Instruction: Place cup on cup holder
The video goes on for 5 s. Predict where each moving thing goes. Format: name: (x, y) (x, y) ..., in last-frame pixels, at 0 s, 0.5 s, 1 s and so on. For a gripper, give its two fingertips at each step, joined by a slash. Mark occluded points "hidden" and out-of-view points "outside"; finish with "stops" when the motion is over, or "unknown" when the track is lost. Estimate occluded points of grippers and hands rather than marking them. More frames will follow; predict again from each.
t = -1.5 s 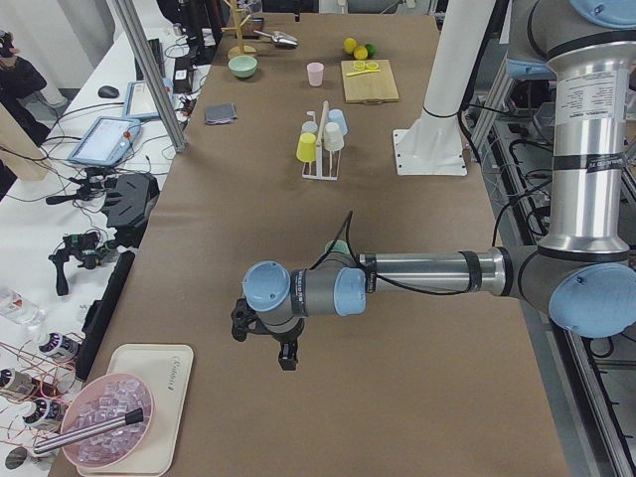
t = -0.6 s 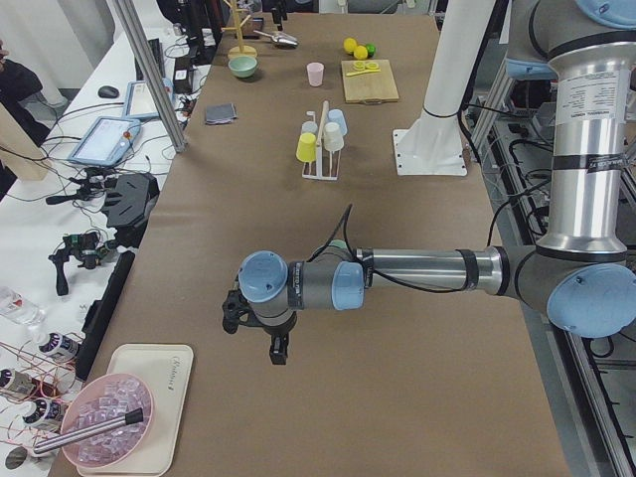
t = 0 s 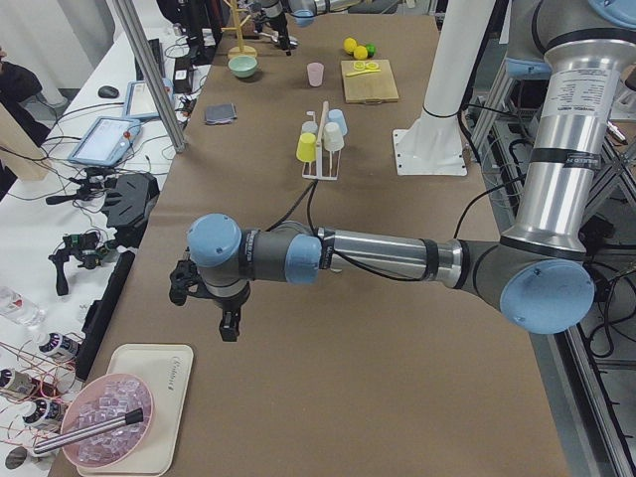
pink cup: (315, 74) (315, 74) (315, 74) (315, 74) (315, 74) (315, 74) (315, 74) (315, 73) (311, 69) (307, 65) (301, 63)
robot's left gripper: (235, 333)/(241, 296) (183, 322)/(190, 287) (177, 289)/(184, 261) (209, 264)/(215, 240) (245, 262)/(252, 238) (272, 266)/(277, 242) (298, 266)/(300, 242) (308, 264)/(309, 240) (317, 265)/(318, 241) (324, 266)/(324, 242) (326, 265)/(326, 241)
robot's right gripper: (288, 54)/(287, 43) (291, 65)/(289, 55) (293, 74)/(292, 63) (300, 78)/(300, 68) (307, 79)/(306, 70) (310, 80)/(310, 70) (312, 81)/(312, 71) (314, 82)/(314, 73) (315, 83)/(315, 75) (308, 77)/(308, 70) (298, 67)/(298, 63)

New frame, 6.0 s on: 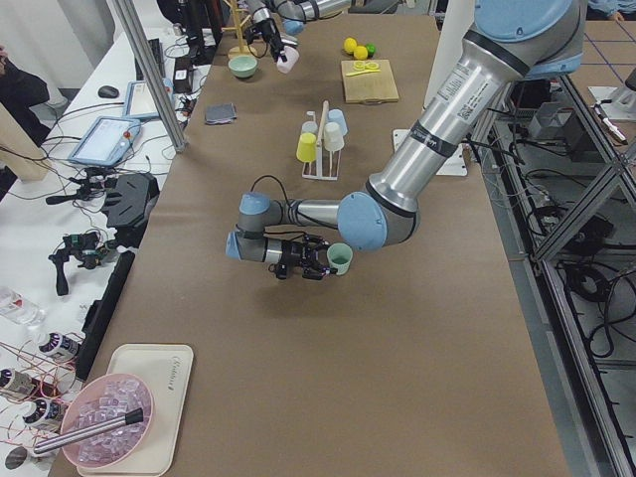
green cup: (339, 258) (332, 254) (317, 243) (284, 222) (250, 201) hidden hidden (218, 166) (237, 142) (256, 127) (277, 124)
pink cup: (287, 60) (285, 55) (282, 52) (279, 54) (276, 56) (284, 66) (293, 76) (296, 82) (303, 92) (308, 99) (311, 101)
robot's left gripper: (337, 271)/(336, 249) (339, 265)/(338, 248) (314, 252)/(312, 235) (279, 231)/(280, 212) (243, 211)/(248, 192) (222, 193)/(230, 174) (219, 185)/(228, 166) (225, 184)/(236, 166) (235, 155)/(247, 136) (260, 140)/(271, 122) (280, 132)/(292, 116)
robot's right gripper: (284, 61)/(282, 67) (282, 51)/(277, 62) (280, 43)/(270, 55) (277, 43)/(262, 49) (281, 49)/(265, 51) (290, 57)/(273, 58) (301, 69)/(285, 70) (304, 75)/(287, 75) (310, 87)/(293, 87) (319, 94)/(303, 95) (324, 98)/(308, 99)

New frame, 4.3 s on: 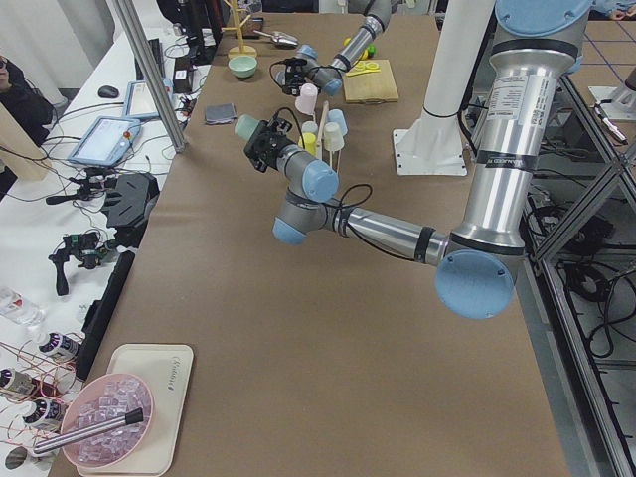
green cup: (247, 128) (268, 125) (288, 122) (307, 120) (317, 121) (328, 123) (328, 124) (327, 125) (327, 125) (326, 127) (327, 131)
pink cup: (307, 98) (310, 101) (313, 103) (315, 106) (313, 113) (311, 120) stops
robot's left gripper: (249, 144)/(260, 125) (272, 136)/(283, 119) (290, 130)/(302, 115) (306, 130)/(318, 117) (316, 131)/(329, 118) (325, 134)/(338, 122) (329, 136)/(342, 124) (326, 135)/(339, 123) (324, 135)/(337, 122) stops
robot's right gripper: (314, 90)/(298, 91) (323, 97)/(307, 98) (325, 99)/(308, 100) (324, 97)/(304, 98) (319, 92)/(297, 93) (309, 80)/(287, 81) (296, 70)/(275, 78) (286, 67)/(270, 81) (282, 67)/(273, 81) (282, 69)/(287, 79) (297, 71)/(306, 73)

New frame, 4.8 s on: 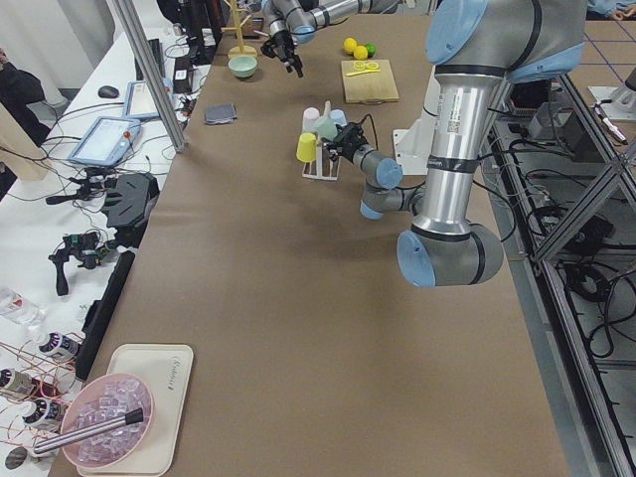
green cup: (326, 128) (330, 136) (333, 144) (335, 149) stops
robot's left gripper: (323, 139)/(335, 126) (322, 139)/(335, 127) (320, 143)/(338, 125) (304, 156)/(321, 138) (260, 202)/(276, 185) (229, 245)/(244, 225) (221, 287)/(236, 264) (258, 326)/(267, 298) (298, 345)/(303, 314) (306, 354)/(309, 320) (305, 356)/(308, 322)
robot's right gripper: (290, 71)/(300, 76) (309, 68)/(315, 65) (310, 65)/(309, 58) (312, 62)/(307, 56) (309, 54)/(304, 49) (309, 46)/(305, 39) (309, 41)/(309, 34) (310, 34)/(313, 25) (308, 28)/(312, 19) (305, 23)/(311, 14) (305, 22)/(311, 14)

